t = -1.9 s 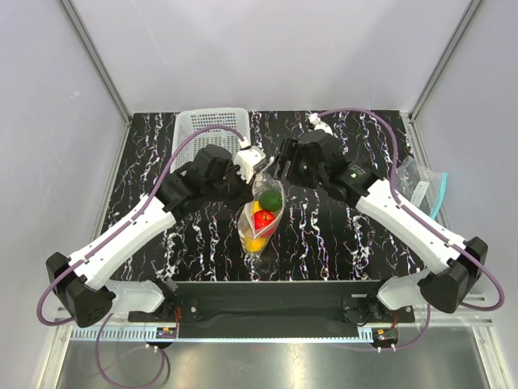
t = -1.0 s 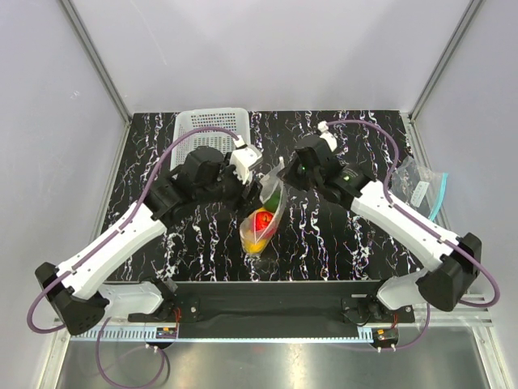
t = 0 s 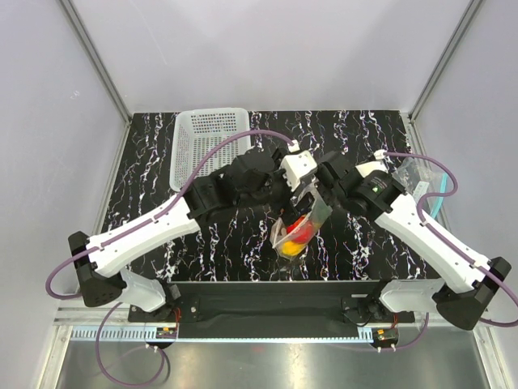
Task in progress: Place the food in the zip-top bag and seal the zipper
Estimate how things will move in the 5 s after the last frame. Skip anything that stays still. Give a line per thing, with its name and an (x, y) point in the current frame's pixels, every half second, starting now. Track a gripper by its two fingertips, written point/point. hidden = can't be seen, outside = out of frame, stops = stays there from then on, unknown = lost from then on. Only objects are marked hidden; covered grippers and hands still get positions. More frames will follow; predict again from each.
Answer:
clear polka-dot zip-top bag: (300, 223) (301, 222) (301, 222) (300, 220) (299, 223) (284, 221) (267, 221) (262, 223) stops
red apple: (300, 230) (300, 232) (299, 232) (299, 232) (295, 227) (275, 228) (257, 229) stops
green avocado: (319, 212) (318, 211) (317, 211) (317, 210) (318, 214) (301, 217) (284, 219) (279, 220) (275, 220) (277, 221) (281, 222)
yellow lemon: (292, 246) (291, 247) (291, 247) (291, 247) (287, 244) (264, 242) (250, 246) stops
round yellow-orange fruit: (308, 223) (310, 223) (309, 223) (309, 223) (311, 227) (290, 230) (275, 231) stops
robot's left gripper: (293, 179)/(311, 208) (280, 192)/(301, 216) (283, 191)/(305, 214) (289, 194)/(310, 217) (293, 209)/(294, 210) (277, 206)/(277, 206) (257, 210)/(257, 210) (247, 216)/(247, 216) (243, 218)/(243, 218) (244, 218)/(244, 218) (238, 207)/(249, 224)
robot's right gripper: (321, 186)/(321, 186) (322, 186)/(322, 186) (321, 185)/(321, 185) (319, 184)/(319, 184) (323, 180)/(329, 193) (323, 184)/(345, 191) (298, 211)/(319, 202) (299, 198)/(312, 190) (288, 201)/(297, 190) (287, 190)/(288, 187) (292, 190)/(292, 190)

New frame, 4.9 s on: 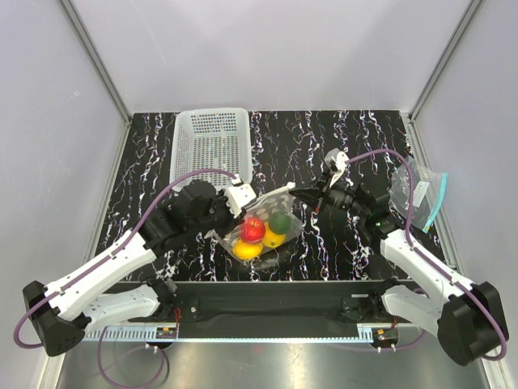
clear polka-dot zip-top bag: (258, 224) (265, 221) (265, 222) (265, 222) (265, 222) (265, 222) (266, 222) (266, 223) (265, 225) (267, 228) (275, 224)
red apple: (253, 229) (261, 223) (262, 223) (262, 223) (261, 224) (261, 224) (261, 224) (261, 226) (258, 230) (260, 235) (270, 229)
green avocado: (279, 222) (289, 221) (290, 224) (290, 224) (290, 224) (290, 223) (290, 221) (291, 217) (290, 222) (293, 226) (301, 219)
yellow lemon: (247, 250) (258, 241) (258, 241) (258, 241) (258, 241) (258, 241) (258, 241) (259, 242) (255, 245) (258, 248) (270, 242)
round yellow-orange fruit: (273, 235) (282, 231) (282, 233) (282, 233) (282, 233) (282, 232) (282, 231) (281, 227) (279, 230) (281, 235) (293, 230)
robot's left gripper: (241, 214)/(245, 220) (256, 171)/(271, 193) (284, 178)/(293, 195) (293, 183)/(298, 195) (300, 191)/(301, 193) (300, 191)/(300, 193) (292, 192)/(293, 194) (279, 201)/(280, 202) (277, 201)/(277, 202) (280, 205)/(280, 206) (281, 201)/(281, 203)
robot's right gripper: (290, 190)/(290, 190) (296, 194)/(296, 194) (296, 197)/(296, 197) (297, 197)/(297, 197) (297, 197)/(297, 197) (297, 196)/(297, 196) (303, 190)/(303, 190) (328, 175)/(328, 175) (301, 201)/(314, 185) (295, 208)/(299, 198) (303, 196)/(303, 196)

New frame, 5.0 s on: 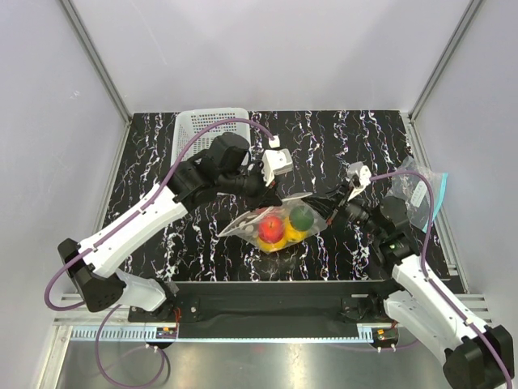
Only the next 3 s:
clear polka-dot zip-top bag: (276, 223) (294, 212) (303, 210) (283, 211) (258, 197) (246, 190) (242, 188)
red apple: (271, 229) (284, 221) (292, 219) (270, 222) (249, 211) (239, 205) (236, 203)
green avocado: (301, 218) (315, 205) (324, 205) (304, 207) (284, 199) (275, 195) (273, 194)
yellow lemon: (271, 241) (279, 236) (285, 234) (266, 240) (247, 231) (239, 227) (236, 225)
round yellow-orange fruit: (294, 229) (304, 224) (311, 223) (289, 227) (269, 218) (261, 214) (258, 212)
robot's left gripper: (281, 201)/(281, 202) (268, 205)/(269, 206) (259, 206)/(260, 208) (244, 200)/(245, 201) (206, 180)/(209, 181) (174, 178)/(206, 183) (166, 205)/(196, 212)
robot's right gripper: (304, 195)/(304, 195) (327, 180)/(327, 180) (344, 179)/(344, 179) (339, 177)/(359, 177) (339, 178)/(360, 178) (344, 175)/(367, 180) (371, 188)/(396, 197)

